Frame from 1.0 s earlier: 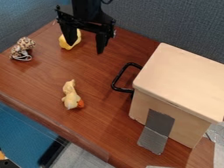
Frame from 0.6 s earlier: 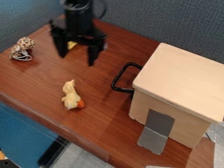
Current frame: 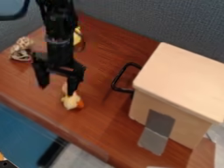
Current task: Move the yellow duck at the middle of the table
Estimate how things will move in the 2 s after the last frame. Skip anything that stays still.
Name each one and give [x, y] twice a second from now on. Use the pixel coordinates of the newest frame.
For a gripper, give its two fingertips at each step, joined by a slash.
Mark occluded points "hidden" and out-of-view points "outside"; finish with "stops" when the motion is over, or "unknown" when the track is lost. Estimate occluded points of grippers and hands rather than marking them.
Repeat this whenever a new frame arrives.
yellow plush duck: [72, 96] [71, 90] [69, 88] [80, 67] [92, 50]
black robot gripper: [43, 87]/[70, 95] [55, 95]/[79, 101] [59, 99]/[73, 101] [71, 79]/[85, 80] [85, 61]/[98, 62]

